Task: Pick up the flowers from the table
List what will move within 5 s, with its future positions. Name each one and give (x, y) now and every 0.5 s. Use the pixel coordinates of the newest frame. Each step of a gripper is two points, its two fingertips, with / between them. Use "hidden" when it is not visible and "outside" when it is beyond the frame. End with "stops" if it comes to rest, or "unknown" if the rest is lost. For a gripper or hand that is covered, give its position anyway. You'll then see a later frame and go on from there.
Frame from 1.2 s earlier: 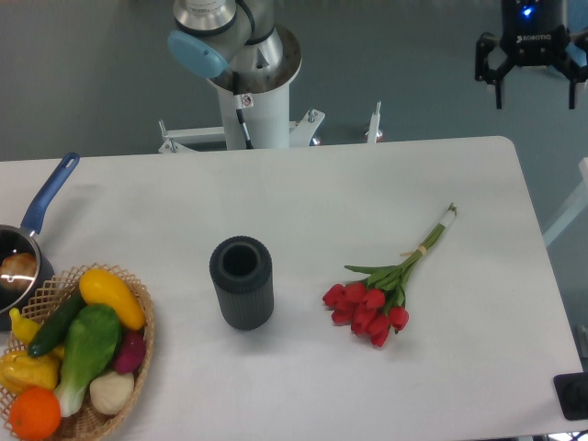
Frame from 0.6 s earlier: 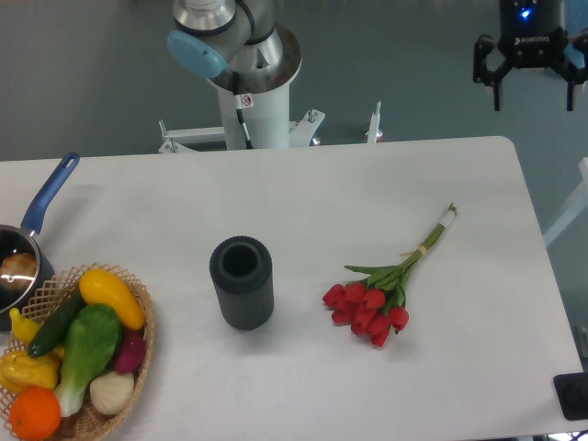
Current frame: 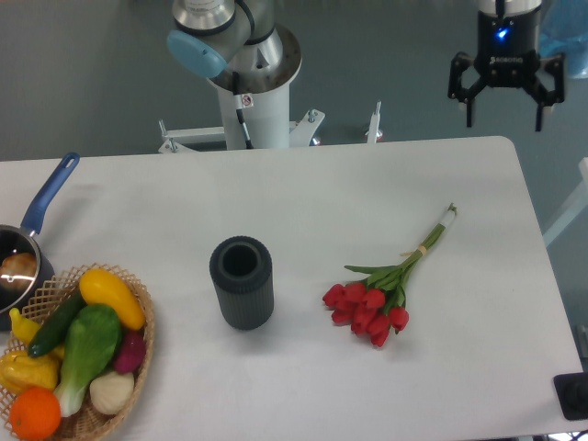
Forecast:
gripper: (540, 126)/(476, 123) (501, 150)/(444, 141) (465, 197)/(415, 179) (444, 229)/(399, 206) (446, 256)/(402, 231) (435, 270)/(393, 243) (425, 283)/(384, 256) (417, 289)/(377, 261) (413, 299)/(373, 270) (409, 304)/(369, 274) (406, 303)/(367, 274)

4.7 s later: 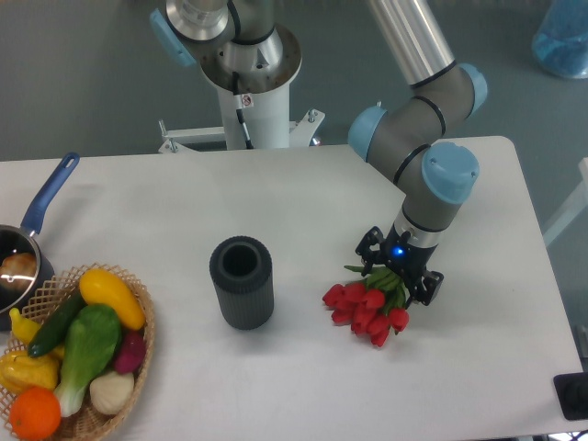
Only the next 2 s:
bouquet of red tulips: (388, 283) (388, 283) (387, 288) (397, 288) (410, 284)
gripper: (407, 303)/(368, 273) (404, 305)/(365, 275) (394, 301)/(379, 290) (396, 300)/(385, 292) (415, 298)/(402, 291)

